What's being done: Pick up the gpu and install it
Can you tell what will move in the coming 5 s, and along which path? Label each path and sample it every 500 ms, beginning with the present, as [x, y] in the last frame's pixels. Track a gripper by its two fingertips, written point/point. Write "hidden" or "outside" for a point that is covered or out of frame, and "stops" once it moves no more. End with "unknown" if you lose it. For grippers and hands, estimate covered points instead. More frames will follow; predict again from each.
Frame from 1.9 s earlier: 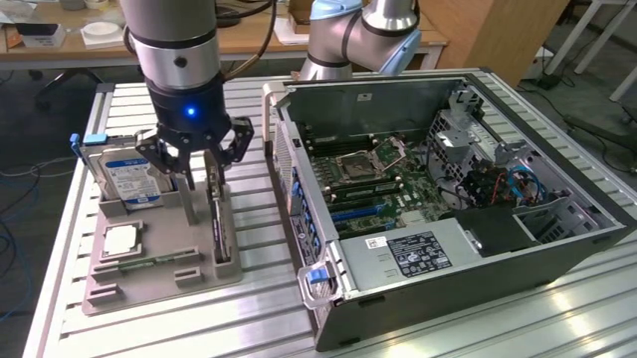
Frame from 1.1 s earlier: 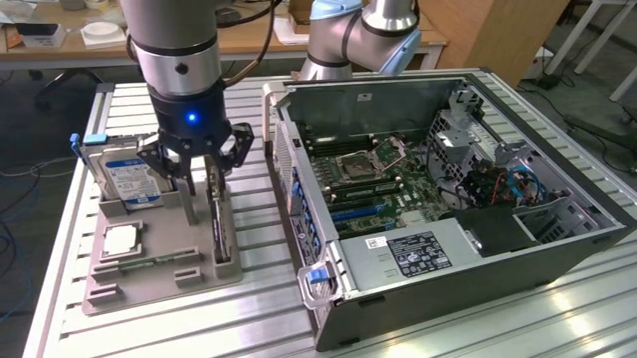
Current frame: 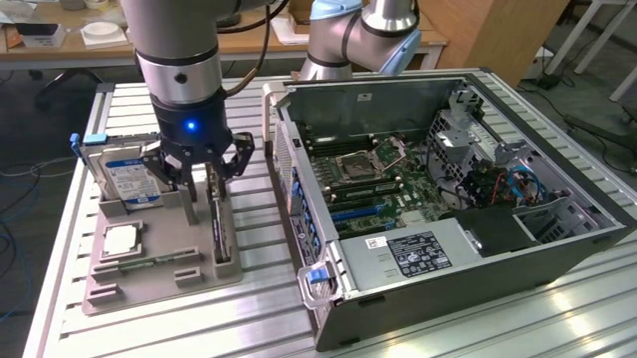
gripper: [223, 197]/[196, 200] [223, 200]/[197, 204] [224, 203]/[198, 207] [224, 205]/[198, 209] [224, 209]/[199, 213] [226, 210]/[200, 214] [227, 211]/[202, 215] [227, 213]/[202, 217] [228, 215]/[203, 219] stops

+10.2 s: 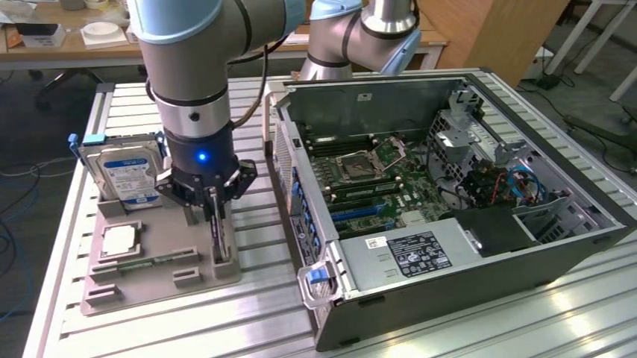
graphics card: [215, 209] [214, 207] [214, 206] [214, 204] [213, 202] [213, 200] [212, 198] [212, 197] stops
gripper: [221, 217]/[210, 219] [220, 214]/[210, 216] [220, 213]/[209, 215] [220, 211]/[209, 213] [219, 209]/[208, 211] [219, 207]/[208, 209] [218, 205]/[207, 207] [218, 205]/[207, 206] stops

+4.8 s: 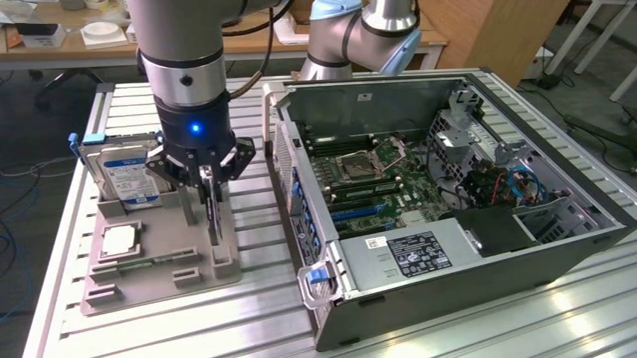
graphics card: [211, 193] [210, 191] [210, 189] [209, 185] [208, 182] [208, 180] [208, 177] [207, 175] [206, 172] stops
gripper: [217, 200]/[206, 202] [217, 200]/[205, 201] [216, 196]/[205, 198] [216, 192]/[204, 194] [215, 189]/[203, 191] [215, 186]/[203, 188] [214, 185]/[202, 186] [214, 182]/[202, 183] [213, 179]/[201, 181] stops

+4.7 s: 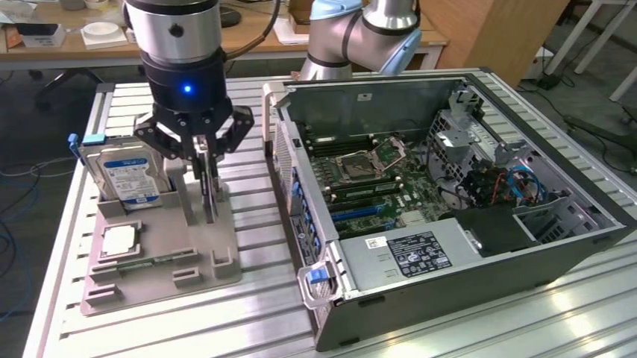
graphics card: [206, 169] [205, 167] [205, 165] [205, 163] [204, 162] [204, 160] [203, 159] [203, 157] [203, 155] stops
gripper: [213, 176]/[200, 177] [212, 174]/[200, 175] [212, 171]/[200, 173] [212, 169]/[199, 171] [211, 168]/[199, 169] [211, 166]/[199, 167] [211, 164]/[198, 165] [211, 162]/[198, 163] [210, 160]/[197, 161] stops

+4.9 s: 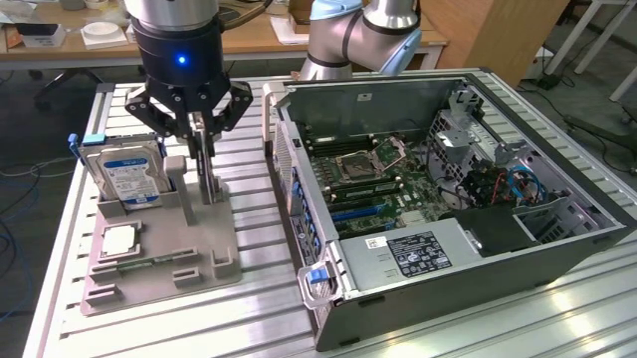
graphics card: [202, 150] [202, 149] [202, 147] [201, 145] [201, 144] [201, 142] [200, 140] [200, 138] [200, 136] [199, 133] [199, 131]
gripper: [210, 156]/[197, 158] [209, 155]/[197, 156] [209, 153]/[196, 154] [209, 151]/[196, 152] [208, 149]/[195, 151] [208, 147]/[195, 149] [208, 145]/[195, 147] [208, 143]/[194, 145] [207, 141]/[194, 142] [207, 138]/[193, 140] [206, 135]/[193, 137]

